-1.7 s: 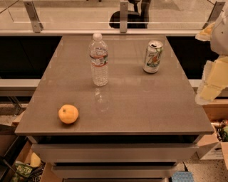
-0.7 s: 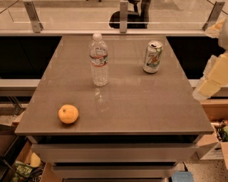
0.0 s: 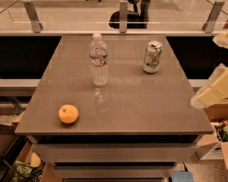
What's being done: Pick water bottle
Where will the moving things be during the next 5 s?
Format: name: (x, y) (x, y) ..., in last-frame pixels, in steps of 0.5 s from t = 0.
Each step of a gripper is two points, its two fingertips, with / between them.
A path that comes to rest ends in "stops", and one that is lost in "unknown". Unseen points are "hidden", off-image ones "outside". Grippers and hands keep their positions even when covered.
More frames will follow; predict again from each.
robot gripper: (193, 104)/(214, 40) (191, 108)/(217, 42) (185, 111)/(216, 45) (173, 113)/(211, 51) (159, 113)/(199, 61) (148, 113)/(189, 69) (141, 110)/(182, 71) (134, 106)/(174, 69) (126, 102)/(164, 66) (116, 97)/(153, 61) (103, 90)/(137, 55)

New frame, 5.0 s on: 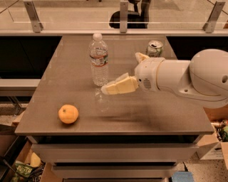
clear plastic water bottle: (99, 61) (99, 61) (99, 61) (99, 61) (99, 61) (98, 61) (94, 61) (91, 61) (91, 60) (89, 59) (87, 52)
robot gripper: (103, 90)/(137, 55) (100, 89)/(134, 53) (95, 89)/(128, 54) (88, 90)/(121, 56) (82, 87)/(114, 53) (77, 80)/(107, 47) (78, 72)/(100, 49) (81, 66)/(95, 51) (81, 65)/(95, 51) (79, 63)/(93, 50) (78, 57)/(92, 43)

